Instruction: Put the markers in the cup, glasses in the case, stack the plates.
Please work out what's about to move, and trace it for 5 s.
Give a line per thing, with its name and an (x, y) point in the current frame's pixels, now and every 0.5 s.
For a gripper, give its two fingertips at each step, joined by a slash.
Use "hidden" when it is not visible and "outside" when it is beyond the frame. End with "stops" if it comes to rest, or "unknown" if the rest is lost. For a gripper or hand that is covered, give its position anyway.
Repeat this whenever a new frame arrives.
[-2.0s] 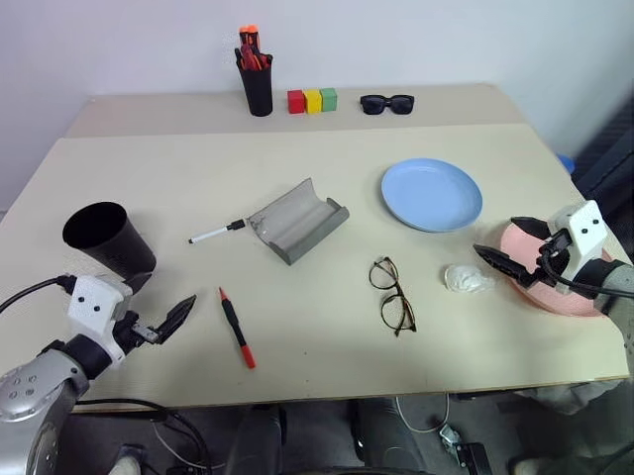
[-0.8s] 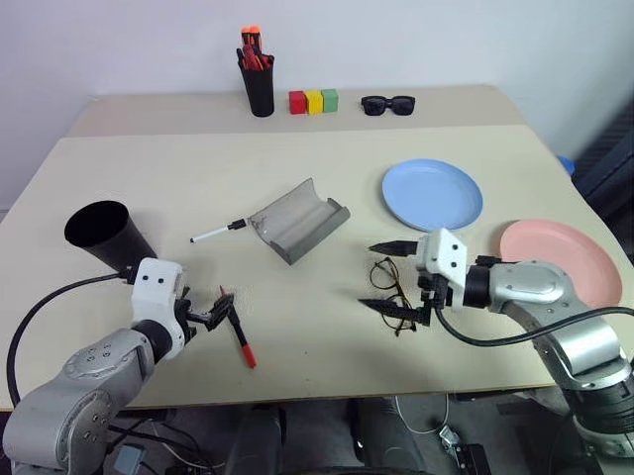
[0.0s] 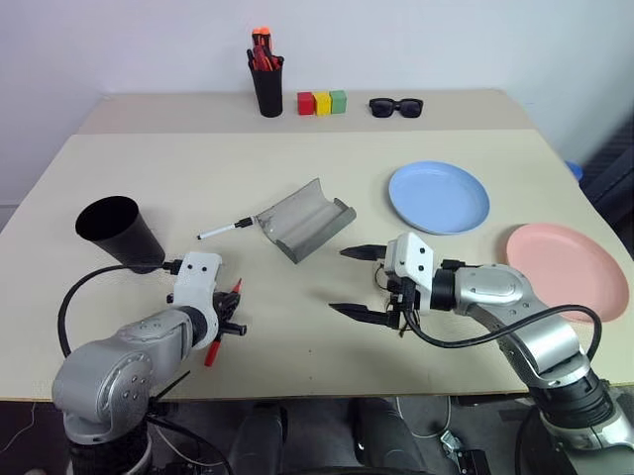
red and black marker: (224, 323) (178, 168) (60, 142) (77, 178) hidden hidden hidden (103, 226) (103, 226) hidden hidden
white marker with black cap: (218, 232) (218, 232) (218, 232) (218, 232) (218, 232) (216, 232) (210, 233) (213, 233) (215, 207) (189, 170) (132, 180)
left gripper: (238, 295)/(228, 292) (189, 138)/(179, 136) (59, 115)/(47, 115) (80, 154)/(61, 154) (96, 160)/(37, 164) (150, 156)/(92, 145) (236, 208)/(198, 185) (236, 236)/(215, 217) (230, 197)/(224, 191) (204, 153)/(193, 148) (146, 163)/(125, 163)
right gripper: (329, 304)/(339, 252) (311, 261)/(333, 215) (269, 185)/(308, 146) (262, 203)/(296, 161) (262, 207)/(297, 166) (266, 207)/(300, 167) (276, 205)/(311, 167) (282, 204)/(318, 167) (283, 204)/(319, 168) (280, 212)/(314, 173) (271, 231)/(300, 185)

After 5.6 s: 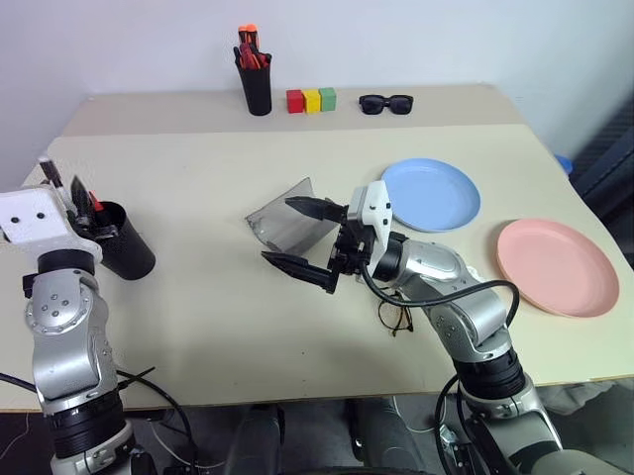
white marker with black cap: (63, 193) hidden (97, 248) (97, 248) (100, 247) (105, 244) (105, 244) (105, 244) (101, 246) stops
gray glasses case: (298, 222) (298, 222) (298, 222) (298, 222) (310, 235) (310, 254) (308, 255) (308, 255) (305, 256) stops
tortoiseshell eyeglasses: (394, 296) (394, 296) (394, 296) (394, 296) (394, 296) (394, 296) (396, 296) (399, 293) (367, 264) (321, 247) (307, 264)
left gripper: (76, 175)/(44, 181) (125, 164)/(71, 166) (307, 234)/(276, 206) (322, 254)/(300, 237) (312, 260)/(308, 252) (302, 275)/(299, 254) (293, 273)/(287, 241) (279, 292)/(270, 261) (258, 292)/(245, 264) (239, 292)/(221, 267) (237, 283)/(220, 261)
right gripper: (261, 253)/(284, 200) (266, 252)/(289, 200) (329, 251)/(353, 204) (369, 277)/(395, 232) (376, 285)/(402, 243) (385, 294)/(412, 260) (388, 298)/(415, 276) (391, 293)/(408, 282) (364, 265)/(368, 260) (320, 252)/(323, 245) (312, 261)/(314, 249)

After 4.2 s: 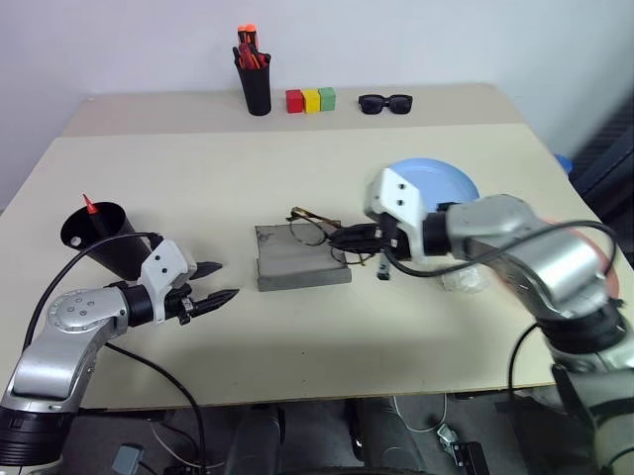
gray glasses case: (302, 256) (301, 259) (304, 258) (305, 257) (309, 262) (310, 261) (310, 262) (312, 271) stops
tortoiseshell eyeglasses: (330, 237) (314, 256) (306, 268) (305, 269) (308, 271) (308, 271) (308, 271) (310, 272) hidden hidden hidden
blue plate: (433, 195) (433, 195) (433, 195) (433, 195) (433, 195) (433, 195) (433, 195) (433, 195) (433, 195) (433, 195) (484, 222)
left gripper: (240, 290)/(223, 265) (237, 293)/(220, 268) (237, 256)/(224, 243) (289, 204)/(283, 199) (303, 223)/(298, 218) (305, 208)/(300, 204) (302, 210)/(298, 206) (305, 246)/(301, 241) (303, 269)/(300, 265) (286, 231)/(282, 227) (311, 240)/(307, 236)
right gripper: (328, 241)/(330, 235) (314, 261)/(317, 254) (317, 245)/(317, 222) (352, 276)/(359, 249) (383, 286)/(397, 262) (397, 261)/(414, 241) (387, 262)/(403, 241) (373, 279)/(386, 256) (389, 244)/(406, 224) (409, 233)/(416, 223) (454, 257)/(462, 245)

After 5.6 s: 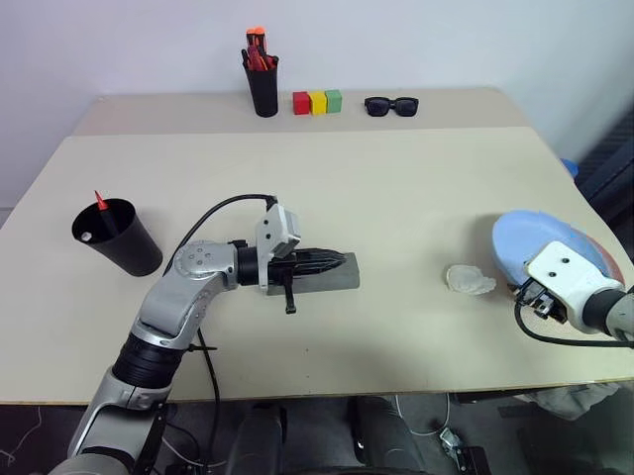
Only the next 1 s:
blue plate: (552, 257) (565, 268) (567, 270)
crumpled white tissue: (468, 279) (503, 264) (547, 244)
left gripper: (347, 260)/(343, 255) (330, 254)/(326, 249) (311, 247)/(307, 243)
right gripper: (509, 288)/(521, 274) (511, 271)/(533, 246) (534, 256)/(549, 241)

